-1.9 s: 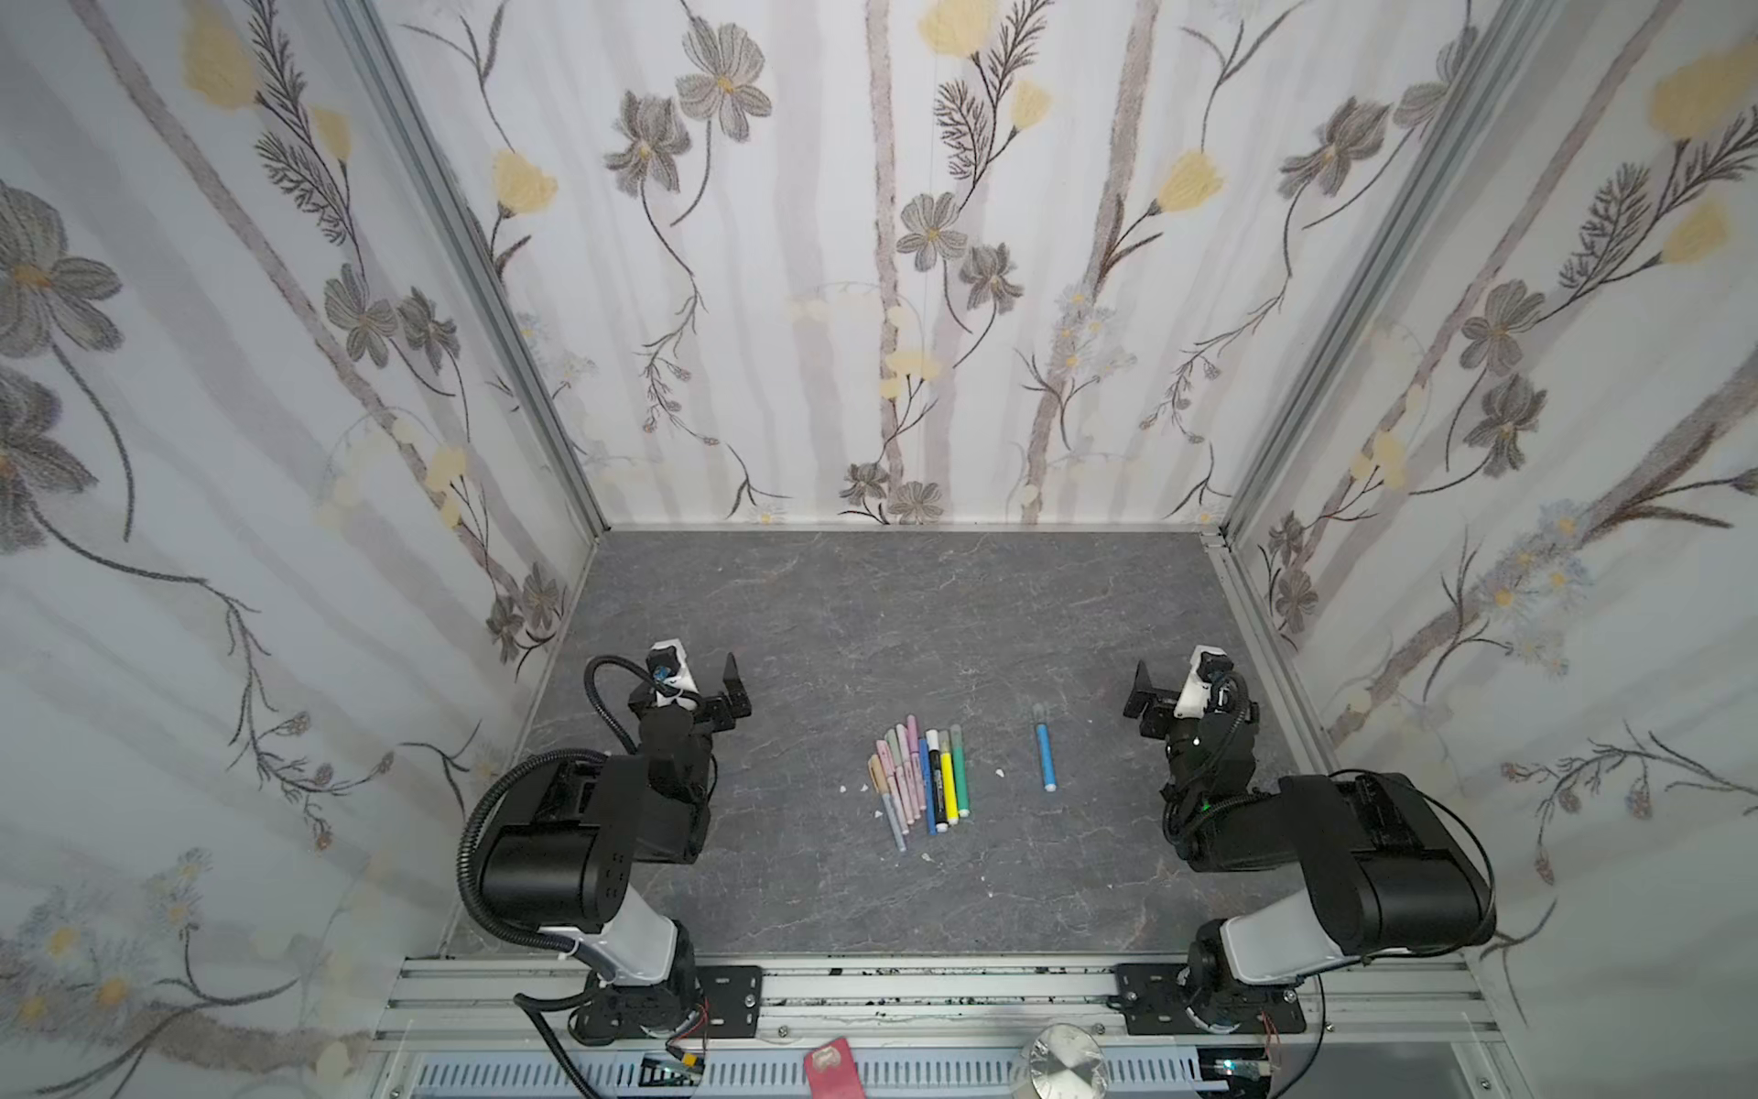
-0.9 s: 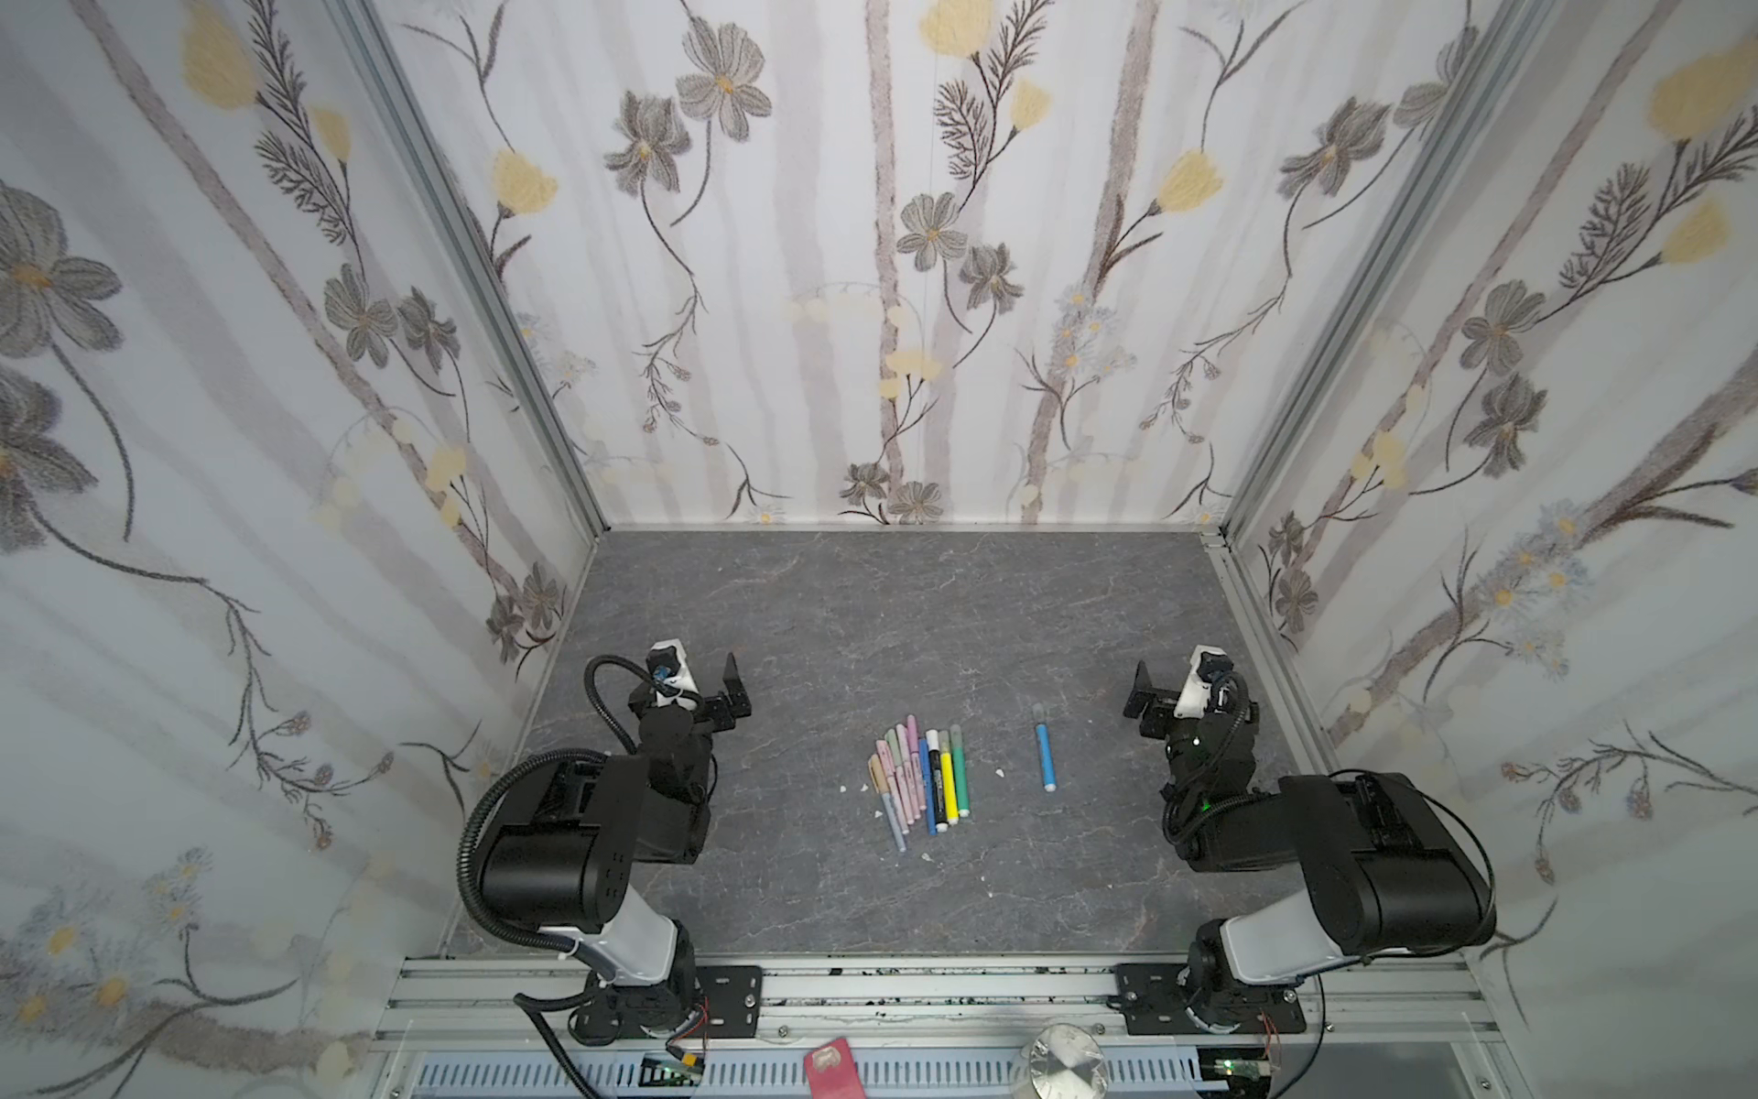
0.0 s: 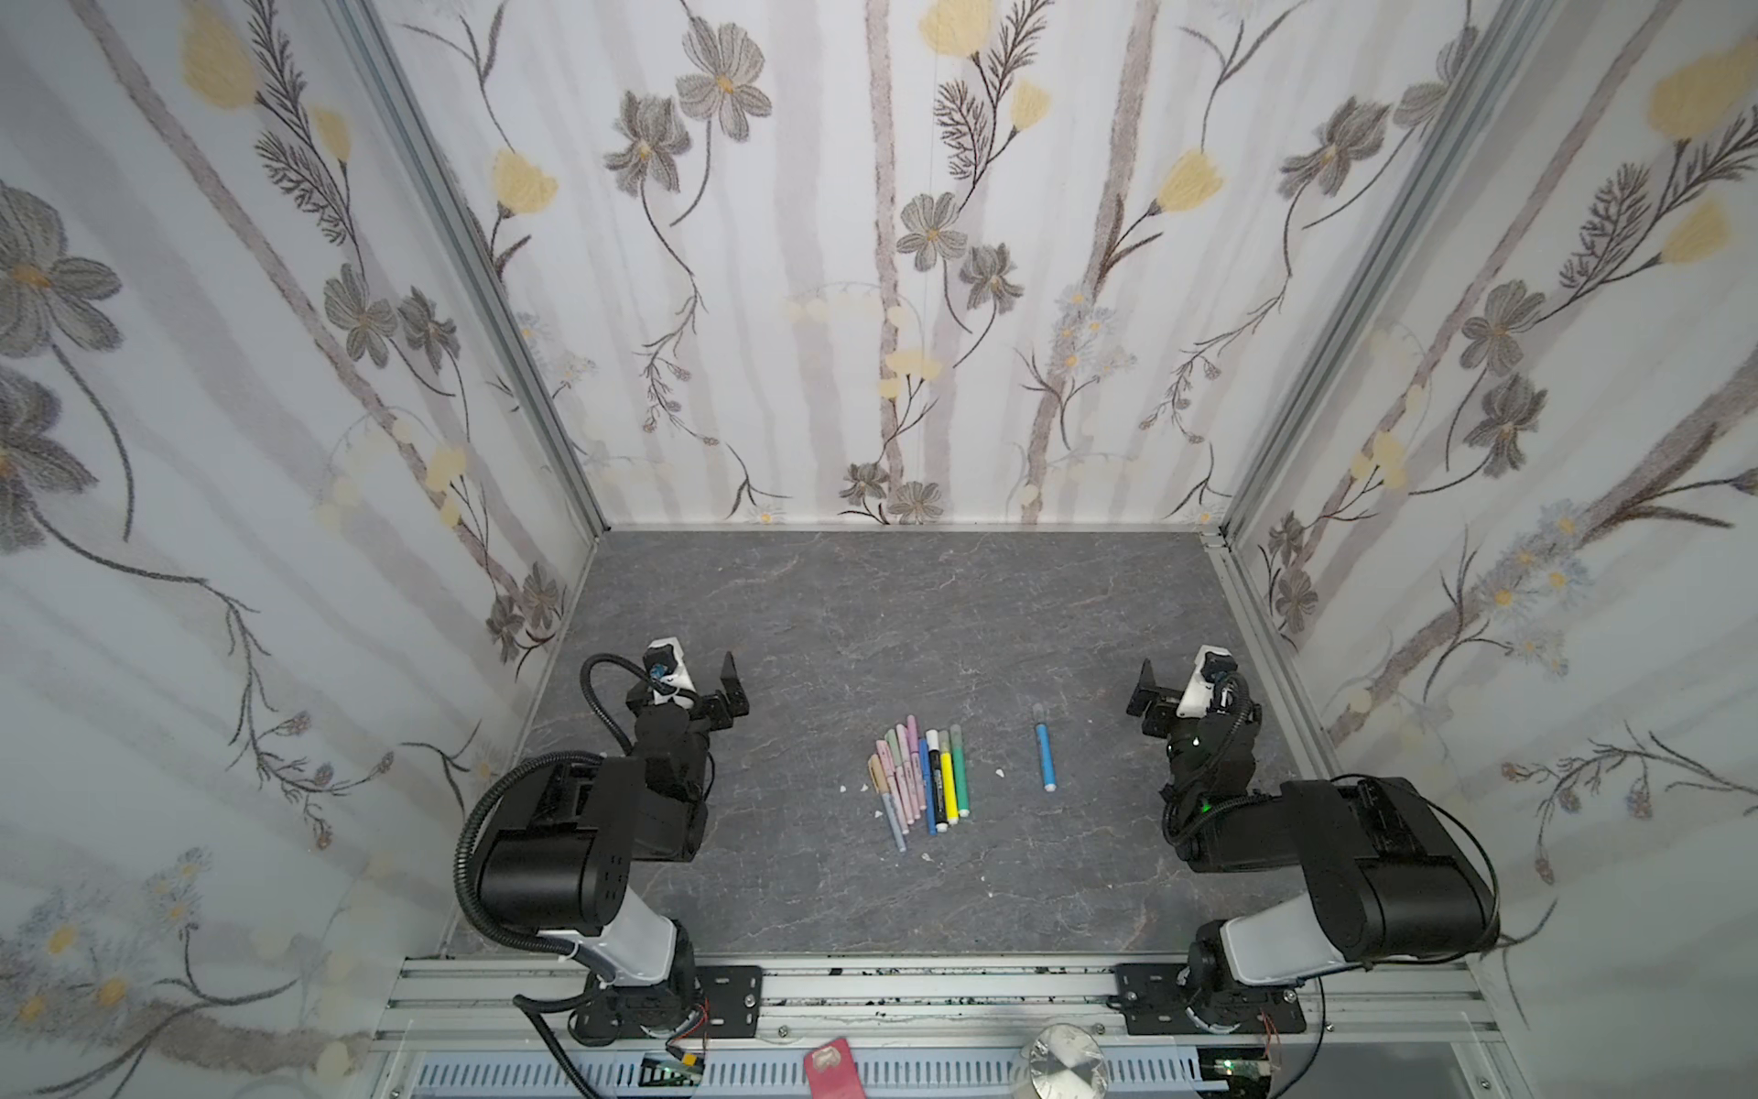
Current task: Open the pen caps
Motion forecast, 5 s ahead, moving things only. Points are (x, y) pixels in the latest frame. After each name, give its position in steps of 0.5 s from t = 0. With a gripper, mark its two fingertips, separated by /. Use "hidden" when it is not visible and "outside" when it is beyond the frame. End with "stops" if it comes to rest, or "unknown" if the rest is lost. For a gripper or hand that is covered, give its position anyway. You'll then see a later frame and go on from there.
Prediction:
blue highlighter pen: (1047, 756) (1047, 756) (1047, 756) (1047, 756) (1047, 756) (1047, 756) (1047, 756) (1044, 750) (1032, 733) (1019, 718) (1007, 708)
clear cap of blue pen: (1041, 714) (1041, 714) (1041, 714) (1041, 714) hidden hidden (1041, 714) (1036, 706) (1013, 690) (997, 671) (988, 664)
left gripper: (728, 651)/(665, 651) (701, 626)/(670, 644) (705, 622)/(686, 644) (757, 628)/(728, 639) (775, 646)/(750, 645) (787, 653)/(767, 648) (795, 663)/(776, 653) (816, 659)/(795, 644) (886, 655)/(856, 637) (956, 664)/(925, 643) (984, 665)/(957, 645)
right gripper: (1148, 659)/(1209, 659) (1168, 633)/(1203, 649) (1157, 628)/(1183, 646) (1096, 659)/(1124, 661) (1045, 708)/(1073, 708) (1034, 736)/(1061, 736) (1035, 751)/(1056, 751) (1033, 746)/(1049, 746) (1021, 726)/(1035, 724) (1006, 709)/(1022, 707) (994, 700)/(1010, 697)

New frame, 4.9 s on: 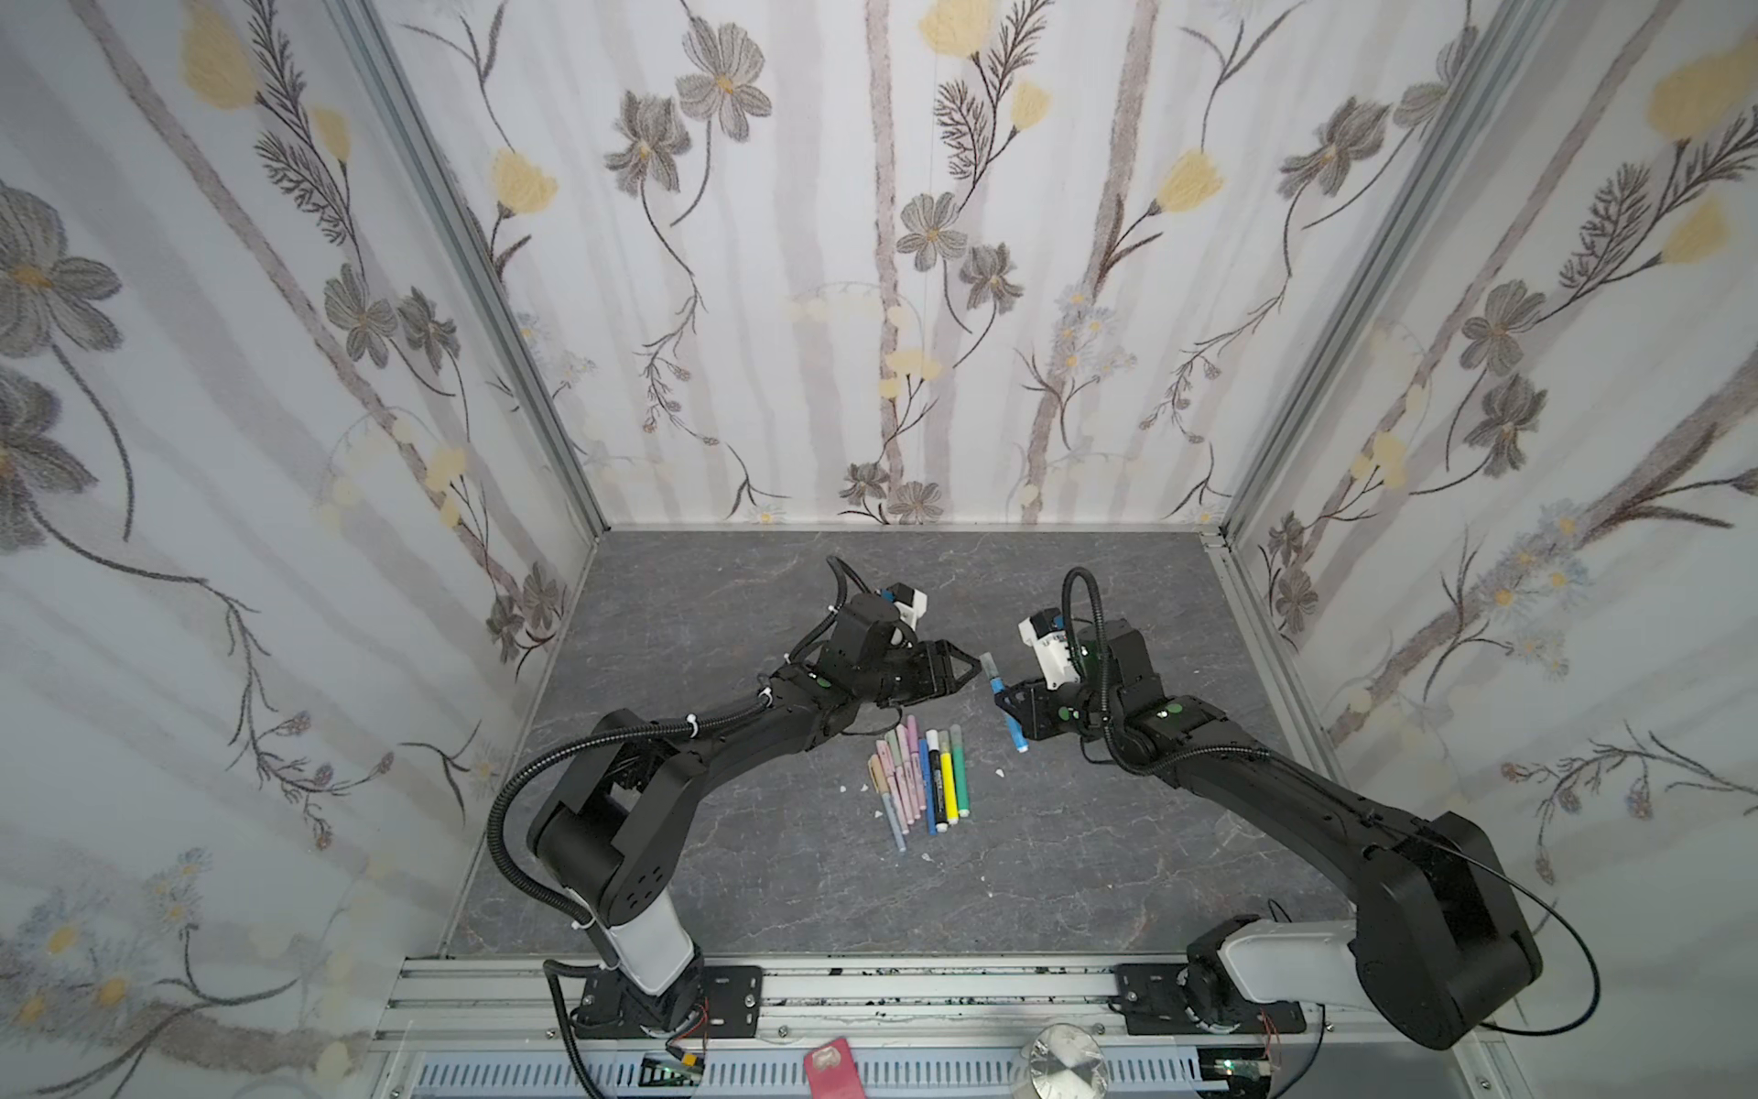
blue highlighter pen: (1008, 709) (1003, 706) (1003, 706) (1000, 706) (998, 706) (999, 705) (1007, 724) (1013, 751) (1006, 738) (999, 726) (996, 723)
clear cap of blue pen: (989, 665) (986, 662) (986, 662) (986, 662) (986, 662) (987, 661) (991, 682) (993, 711) (988, 695) (982, 685) (981, 680)
left gripper: (981, 665)/(950, 643) (994, 665)/(975, 651) (996, 663)/(982, 653) (997, 662)/(986, 654) (995, 662)/(986, 654) (997, 661)/(988, 653) (984, 640)/(976, 630) (961, 620)/(947, 604) (972, 652)/(947, 630) (990, 678)/(967, 660) (992, 676)/(977, 666)
right gripper: (994, 701)/(1011, 698) (992, 698)/(1008, 695) (992, 698)/(1008, 695) (990, 698)/(1006, 695) (986, 699)/(1004, 697) (987, 703)/(1005, 700) (996, 727)/(1012, 723) (1001, 752)/(1018, 746) (995, 735)/(1012, 730) (988, 724)/(1004, 719) (985, 722)/(1002, 716)

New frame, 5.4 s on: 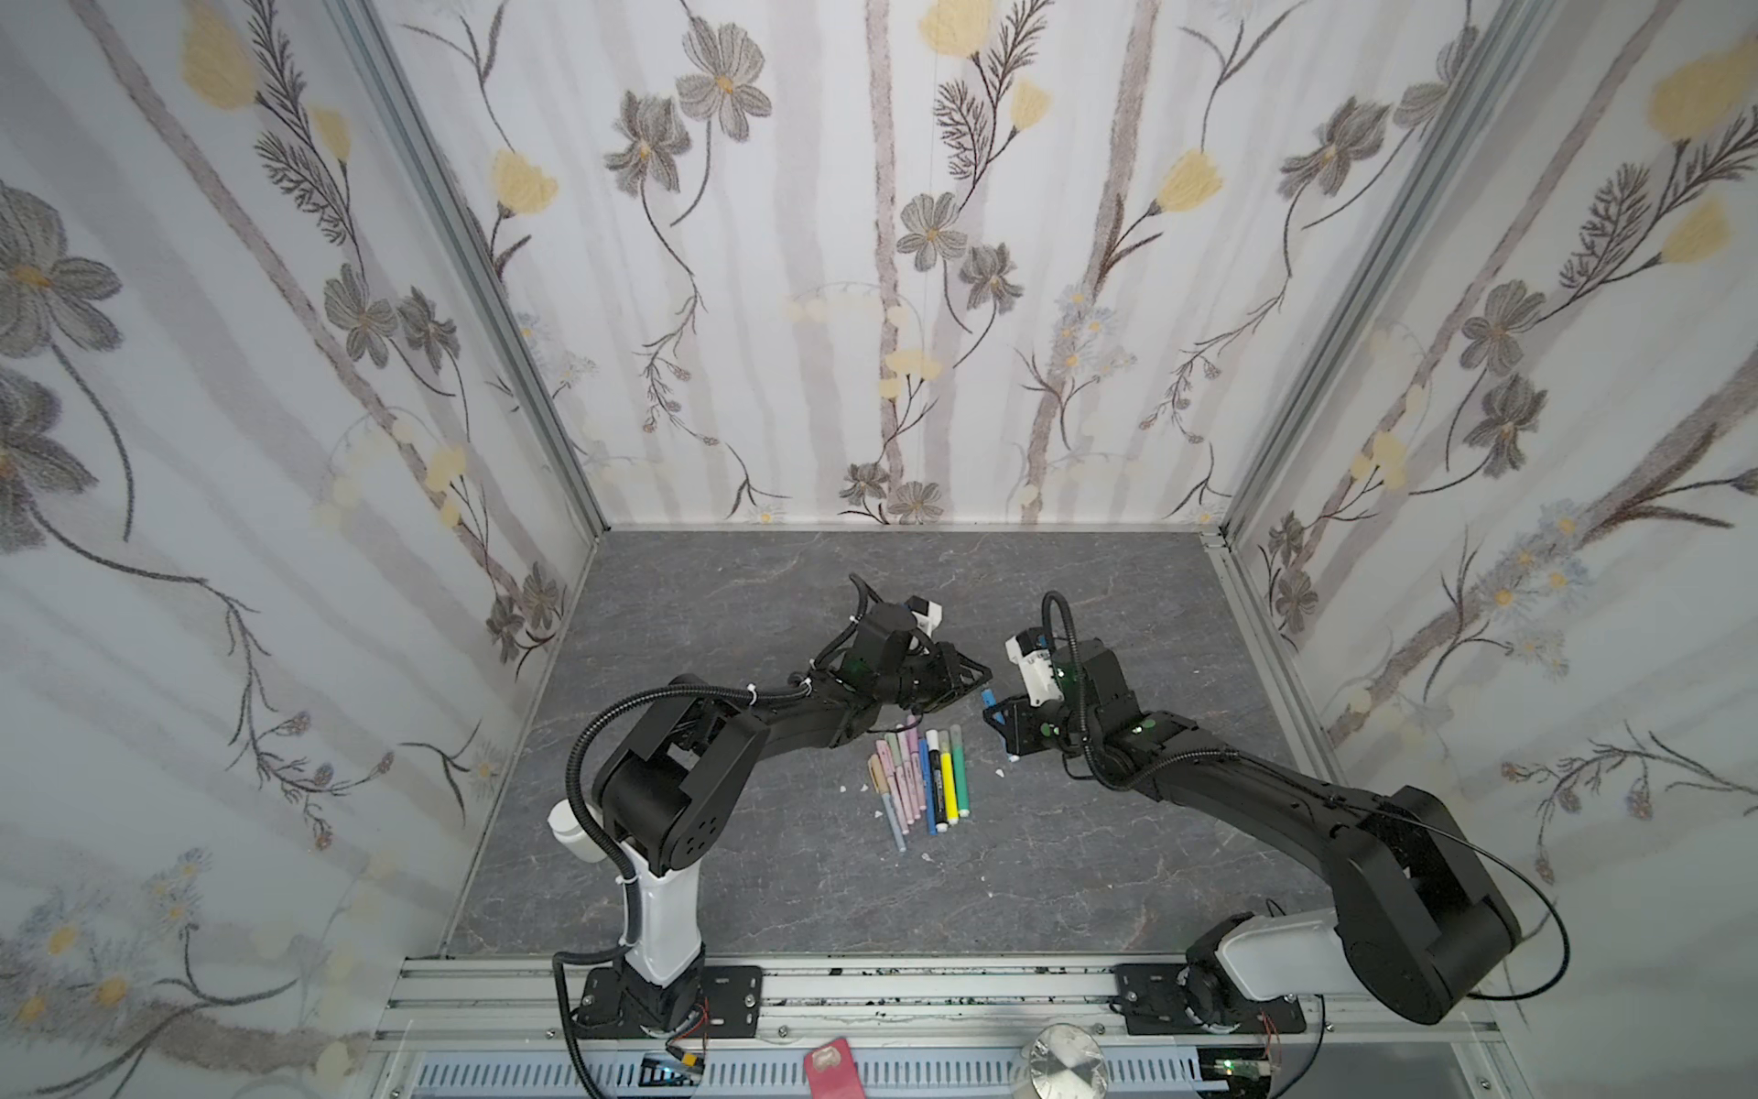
blue highlighter pen: (994, 723) (998, 719) (1010, 747) (1012, 744) (1028, 746) (1044, 755) (1044, 758) (1044, 758) (1044, 758) (1044, 758) hidden
clear cap of blue pen: (981, 679) (984, 675) (964, 621) (930, 614) hidden hidden hidden hidden (843, 637) stops
left gripper: (992, 676)/(981, 668) (993, 672)/(985, 664) (970, 618)/(962, 612) (933, 613)/(927, 606) (887, 624)/(880, 620) (854, 630)/(844, 630) (853, 631)/(839, 631) (854, 620)/(836, 614) (861, 592)/(840, 569) (857, 615)/(834, 588) (858, 628)/(833, 601)
right gripper: (983, 720)/(1000, 714) (987, 718)/(1004, 713) (999, 749)/(1015, 744) (1001, 745)/(1017, 739) (1016, 749)/(1032, 745) (1029, 759)/(1048, 756) (1026, 756)/(1052, 754) (1010, 747)/(1040, 744) (974, 745)/(1002, 742) (957, 767)/(982, 764) (955, 777)/(978, 775)

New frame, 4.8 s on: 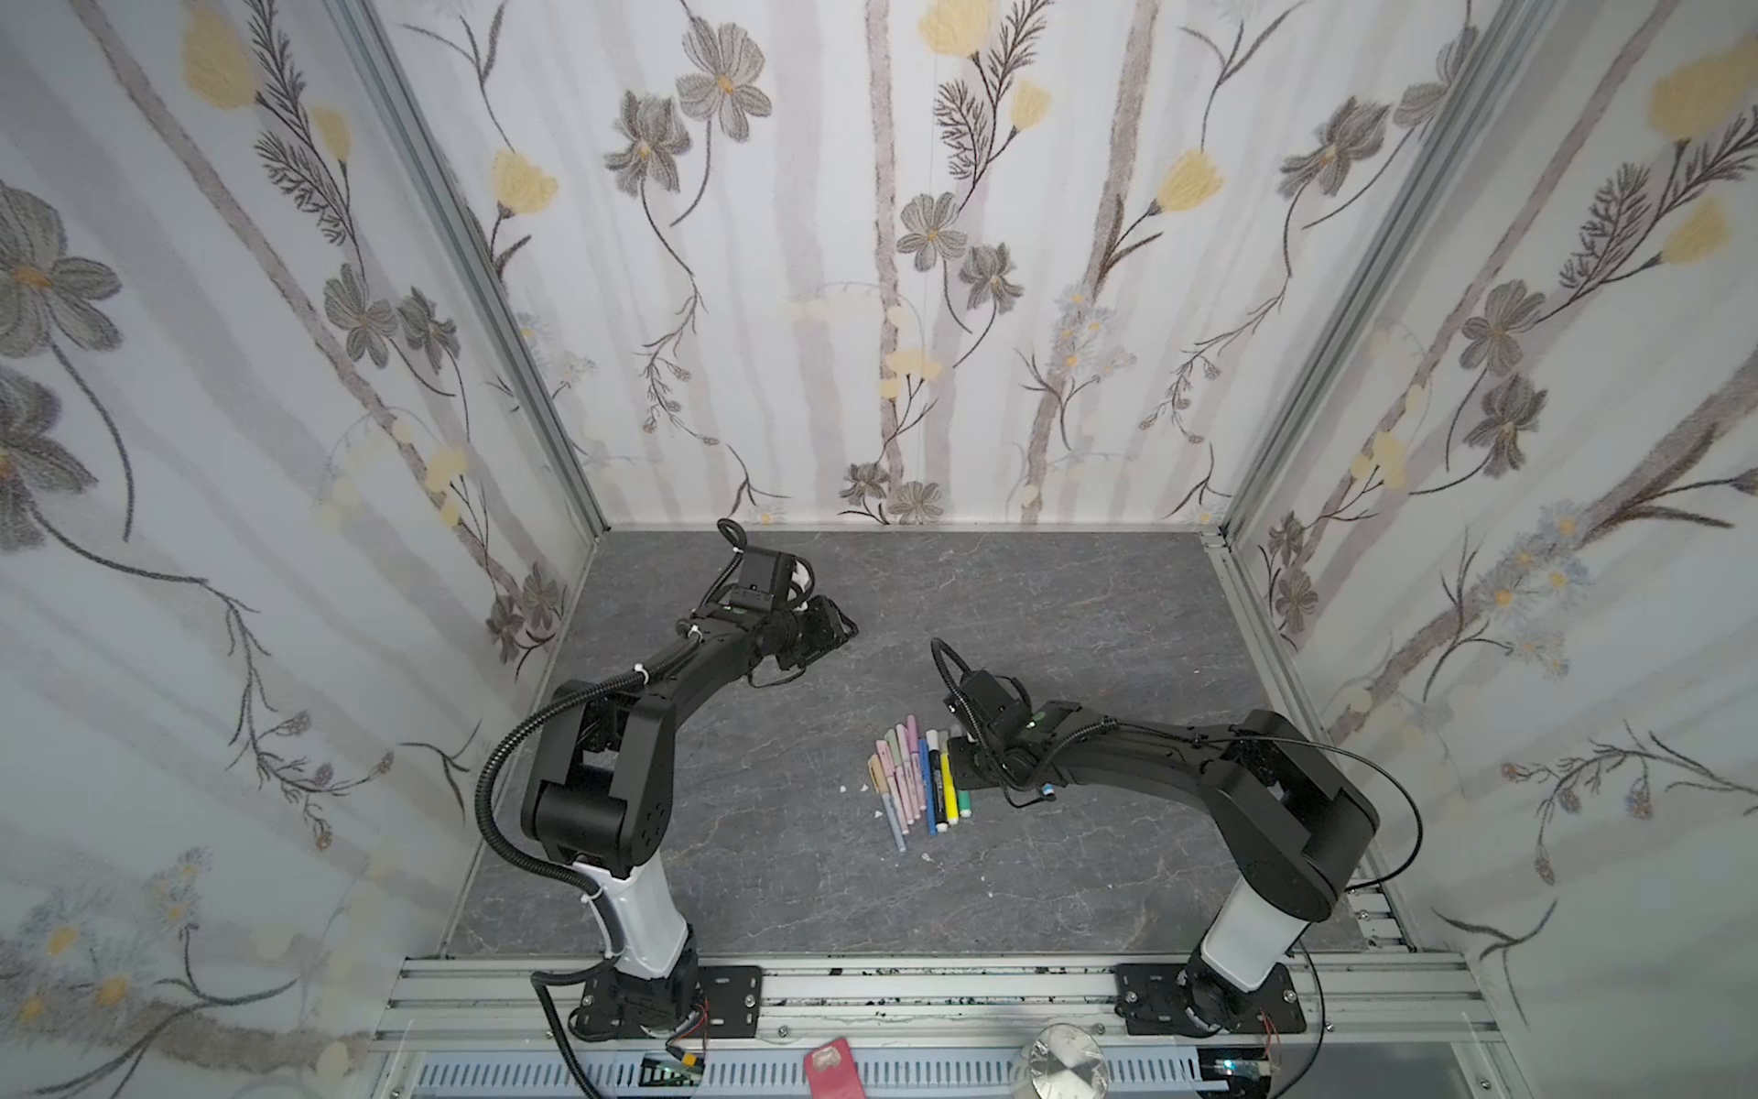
green highlighter pen: (961, 775) (969, 775) (975, 775) (990, 768) (1014, 731) (1008, 725) stops
clear cap of green pen: (956, 736) (958, 734) hidden hidden (1000, 684) (994, 679) stops
left gripper: (857, 629)/(832, 602) (860, 627)/(835, 599) (865, 626)/(840, 599) (908, 644)/(883, 616) (981, 673)/(956, 646) (1011, 676)/(986, 651) stops
right gripper: (953, 775)/(978, 772) (958, 783)/(978, 780) (964, 786)/(980, 783) (977, 770)/(994, 768) (1003, 725)/(1019, 723) stops

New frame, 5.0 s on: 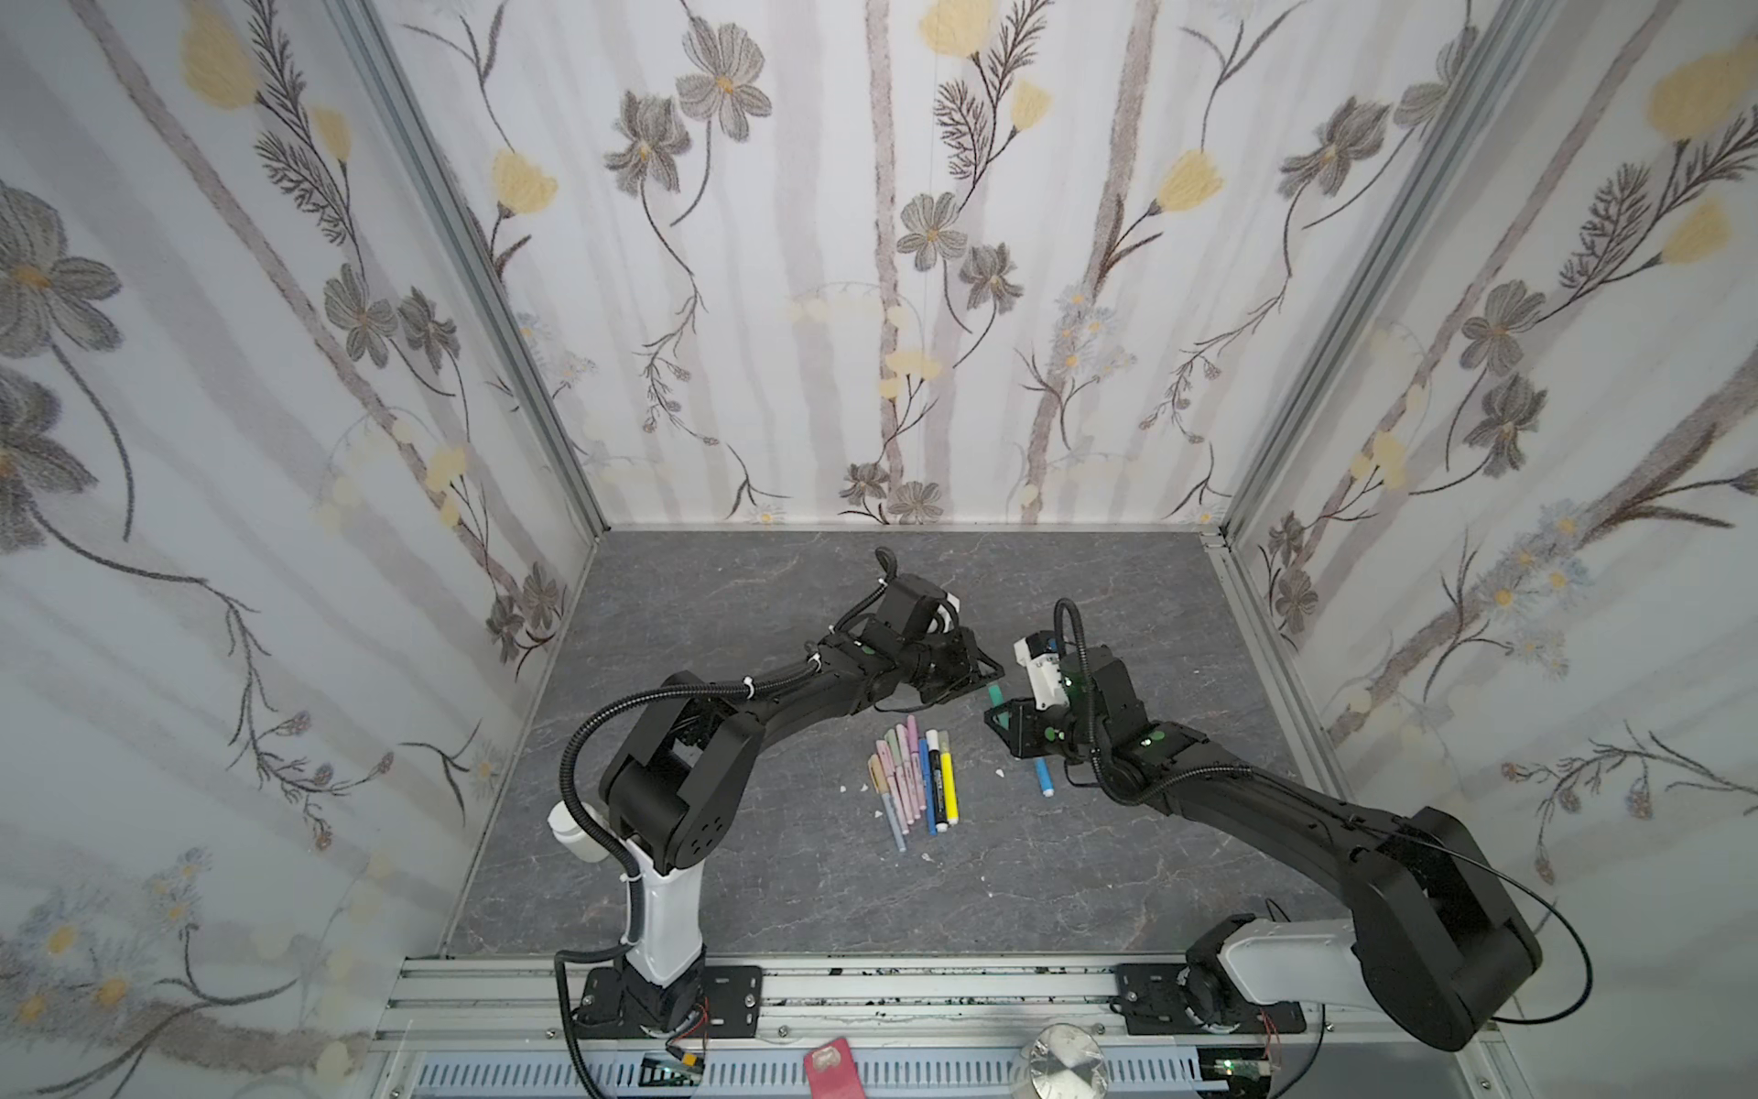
green highlighter pen: (1003, 720) (1000, 717) (1004, 738) (1014, 748) (1014, 759) stops
clear cap of green pen: (989, 673) (989, 673) (975, 655) (906, 638) (839, 668) (827, 677) (827, 678) (829, 674) (830, 660) stops
left gripper: (1000, 670)/(989, 665) (1000, 670)/(989, 665) (982, 652)/(973, 647) (912, 635)/(904, 630) (845, 665)/(837, 659) (832, 674)/(824, 669) (833, 675)/(824, 670) (835, 671)/(826, 666) (835, 657)/(827, 652) stops
right gripper: (989, 723)/(1008, 720) (986, 720)/(1005, 717) (991, 745)/(1010, 742) (1003, 759)/(1020, 756) (1001, 768)/(1020, 765) (1001, 772)/(1023, 769) (1002, 772)/(1027, 769) (996, 749)/(1025, 746) (1003, 740)/(1033, 737) (1010, 748)/(1040, 745) (1013, 752)/(1041, 750)

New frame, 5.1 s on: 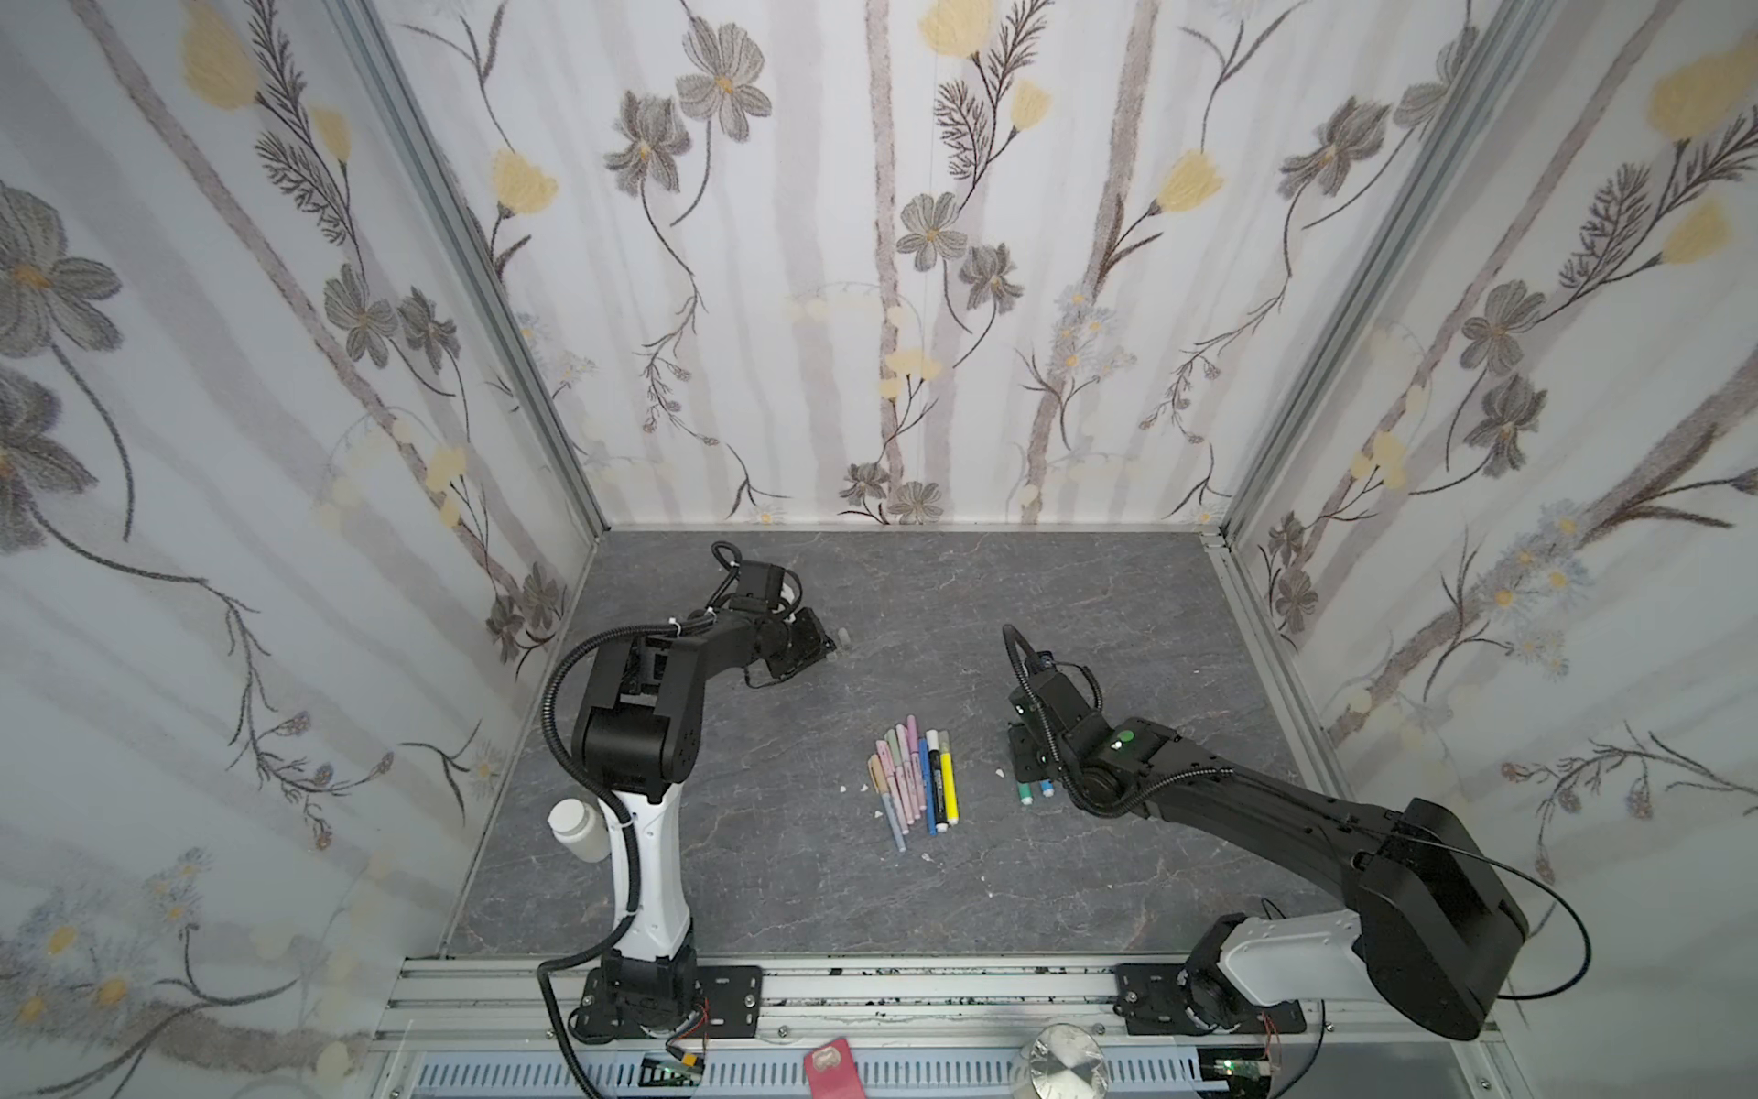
yellow highlighter pen: (948, 778) (948, 778) (948, 778) (948, 778) (948, 778) hidden hidden hidden (980, 749) (991, 728) (983, 725)
left gripper: (835, 646)/(827, 637) (837, 646)/(825, 631) (837, 640)/(819, 619) (825, 634)/(803, 608) (811, 643)/(785, 614) (810, 646)/(783, 615) (814, 647)/(786, 615) (818, 648)/(790, 615) (875, 655)/(845, 623) (960, 682)/(933, 652) (983, 687)/(961, 659)
right gripper: (1014, 753)/(1041, 750) (1009, 755)/(1039, 752) (1003, 759)/(1033, 756) (980, 768)/(1008, 765) (952, 780)/(978, 777) (945, 788)/(968, 785) (945, 794)/(965, 791) (945, 801)/(962, 798) (974, 768)/(991, 765) (985, 739)/(1001, 736) (978, 736)/(994, 734)

